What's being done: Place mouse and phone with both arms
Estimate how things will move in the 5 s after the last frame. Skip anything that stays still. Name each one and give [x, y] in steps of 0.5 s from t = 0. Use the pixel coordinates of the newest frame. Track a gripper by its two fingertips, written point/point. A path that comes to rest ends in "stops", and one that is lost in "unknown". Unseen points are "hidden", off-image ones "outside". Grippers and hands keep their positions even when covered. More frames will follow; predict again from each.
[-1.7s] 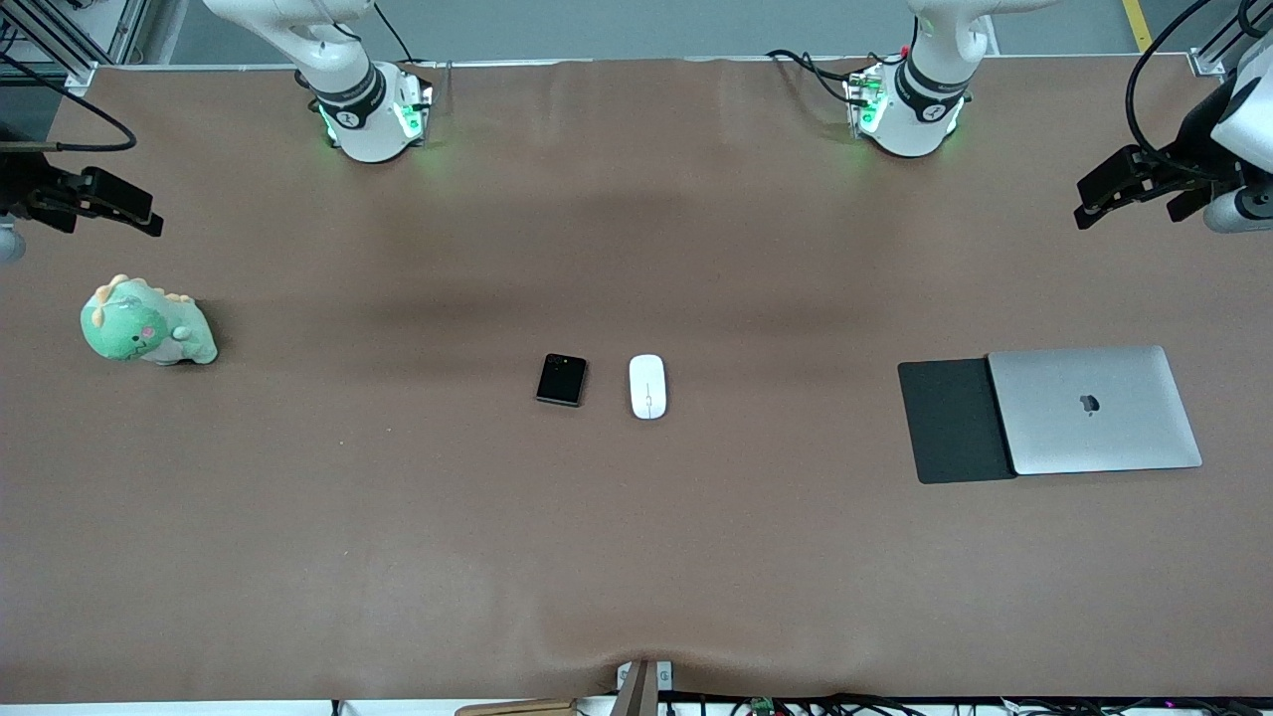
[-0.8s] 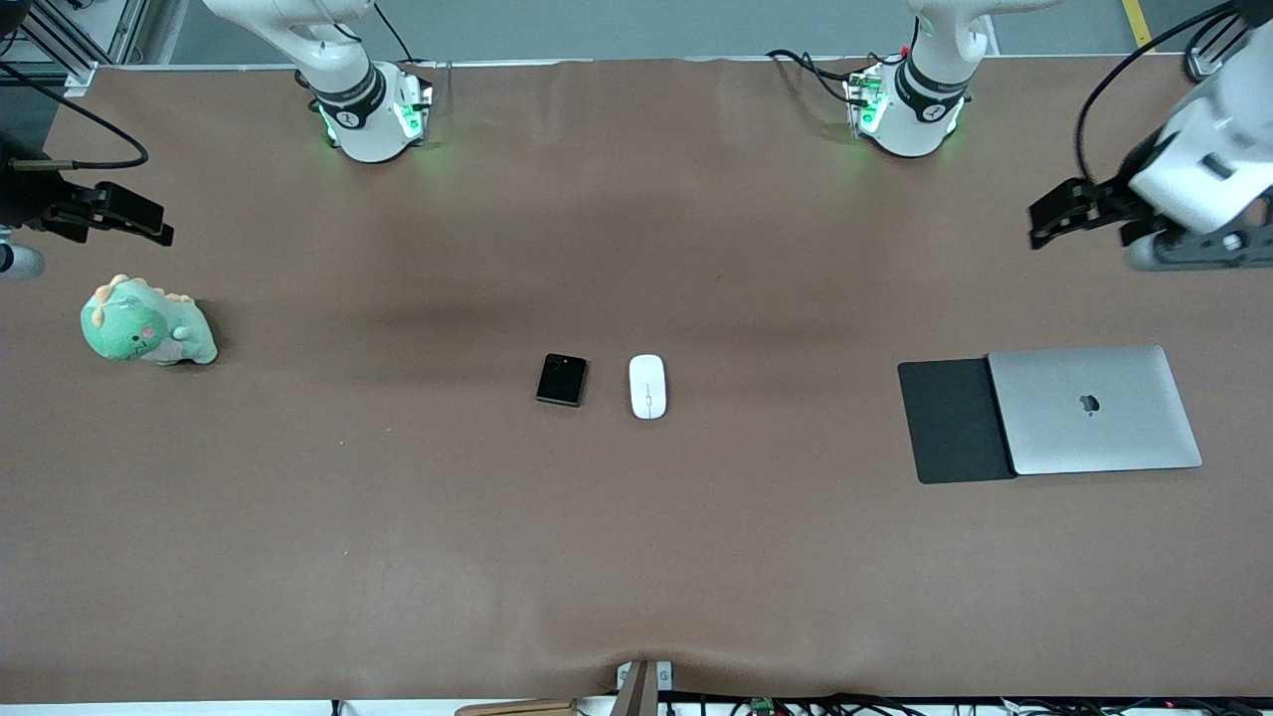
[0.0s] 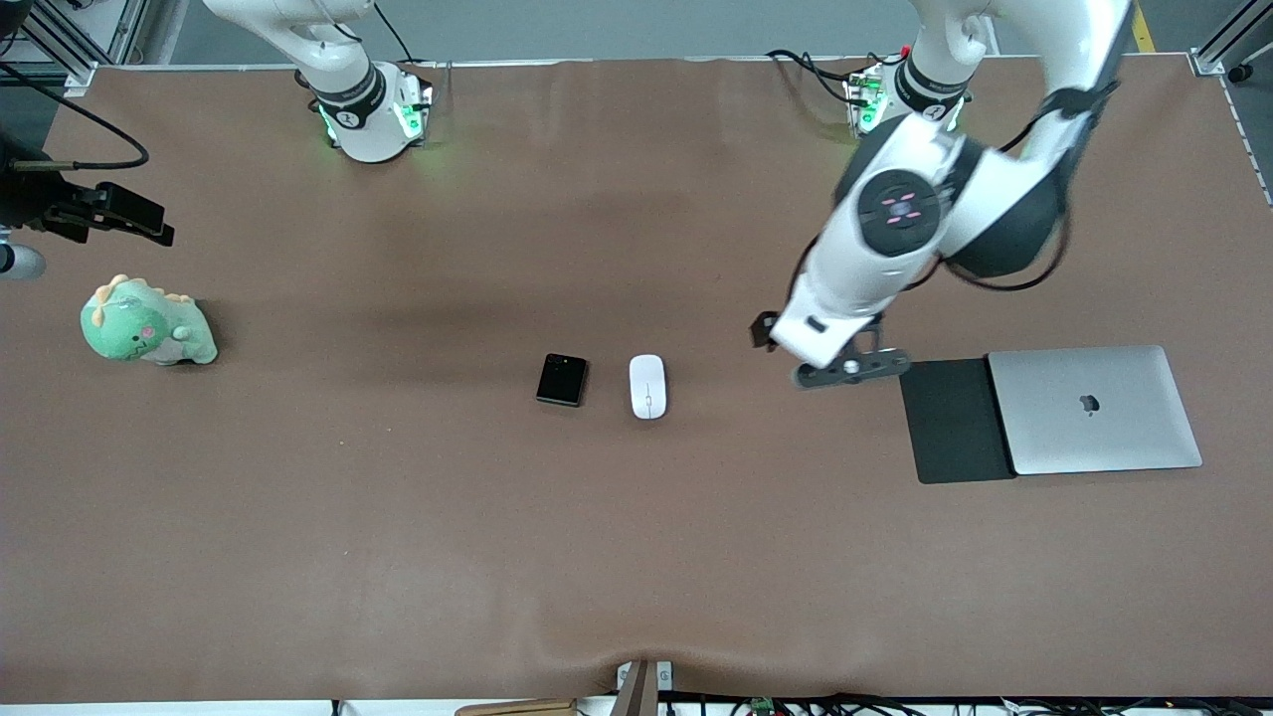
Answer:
white computer mouse: [646, 386] [646, 386] [646, 386] [647, 386] [650, 386] [675, 411] [748, 438] [876, 443] [962, 434] [988, 430] [969, 430]
robot's left gripper: [769, 346]/[833, 336] [670, 376]/[727, 369] [628, 380]/[680, 374] [625, 383]/[674, 376] [632, 385]/[665, 380] [639, 399]/[672, 394] [714, 438]/[752, 429] [861, 441]/[902, 433] [948, 427]/[988, 422] [976, 423]/[1014, 424] [953, 423]/[988, 427]
robot's right gripper: [91, 235]/[169, 238] [91, 236]/[169, 238] [93, 237]/[171, 239] [113, 243]/[190, 244] [240, 280]/[315, 281] [316, 320]/[387, 318] [420, 358]/[483, 358] [487, 385]/[543, 391] [517, 390]/[569, 397] [530, 384]/[581, 391] [533, 386]/[582, 394]

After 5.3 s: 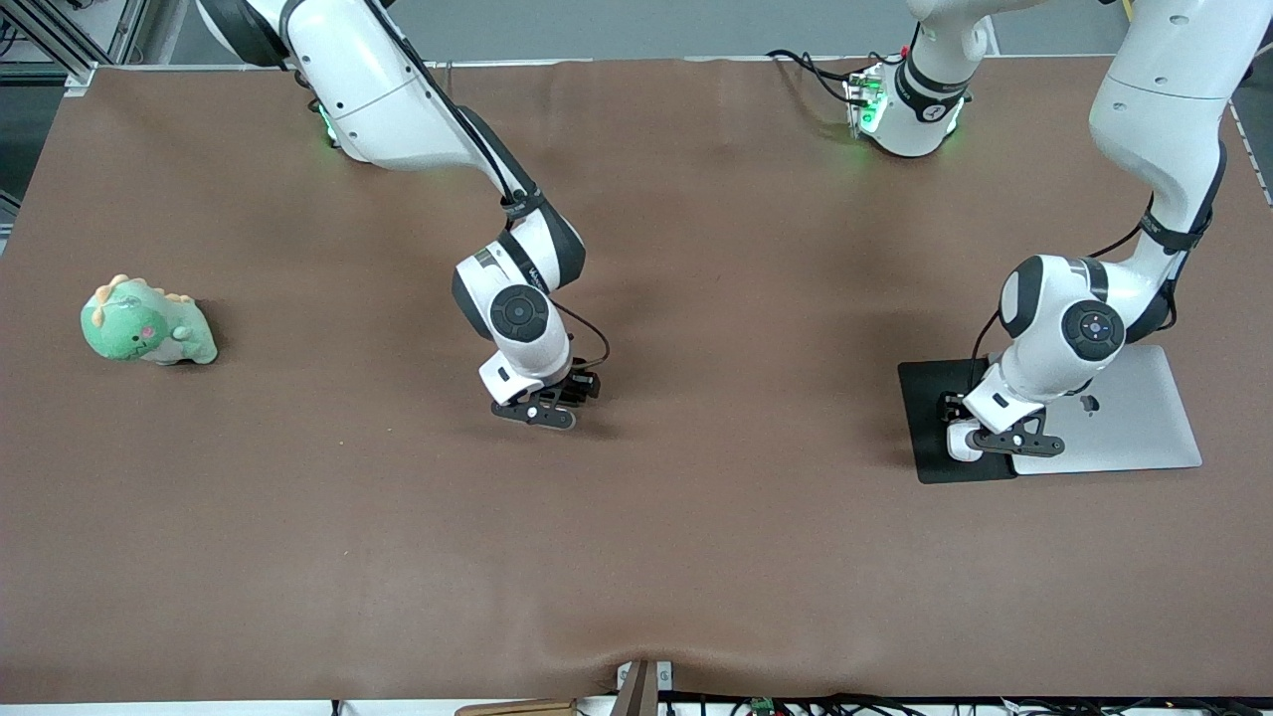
small black phone: [565, 380] [547, 390] [418, 390] [336, 391] [272, 389] [264, 379] [257, 369] stops
robot's left gripper: [947, 424]/[982, 428] [942, 424]/[991, 429] [968, 427]/[1030, 429] [1029, 393]/[1102, 385] [1089, 342]/[1172, 328] [1099, 288]/[1187, 275] [1109, 252]/[1201, 242] [1113, 240]/[1204, 230] stops
robot's right gripper: [535, 387]/[582, 395] [521, 395]/[562, 406] [393, 396]/[437, 413] [299, 405]/[342, 418] [235, 401]/[277, 407] [214, 391]/[254, 395] [227, 372]/[265, 377] [216, 374]/[263, 378] [182, 387]/[237, 386] [151, 373]/[215, 370] [135, 315]/[208, 312]

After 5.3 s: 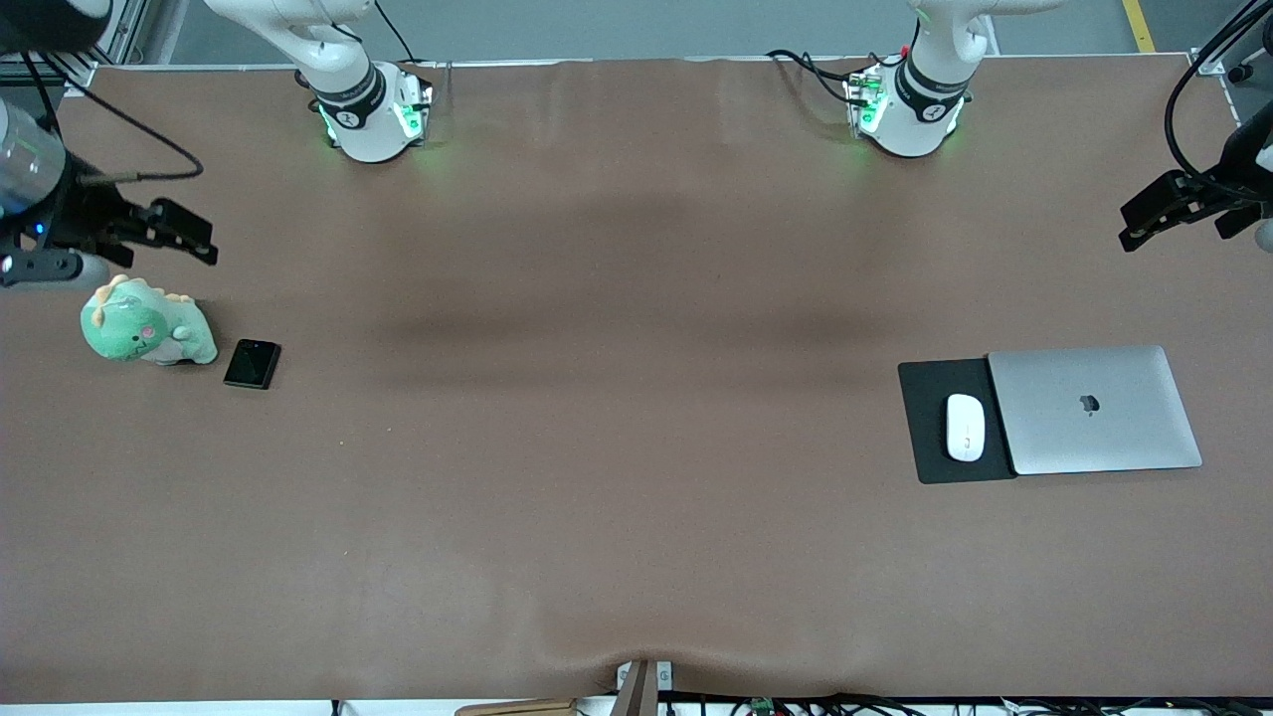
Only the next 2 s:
robot's left gripper: [1127, 244]/[1217, 232] [1129, 245]/[1217, 232] [1103, 243]/[1188, 235] stops
robot's right gripper: [135, 259]/[213, 256] [116, 240]/[195, 233] [105, 245]/[184, 239] stops

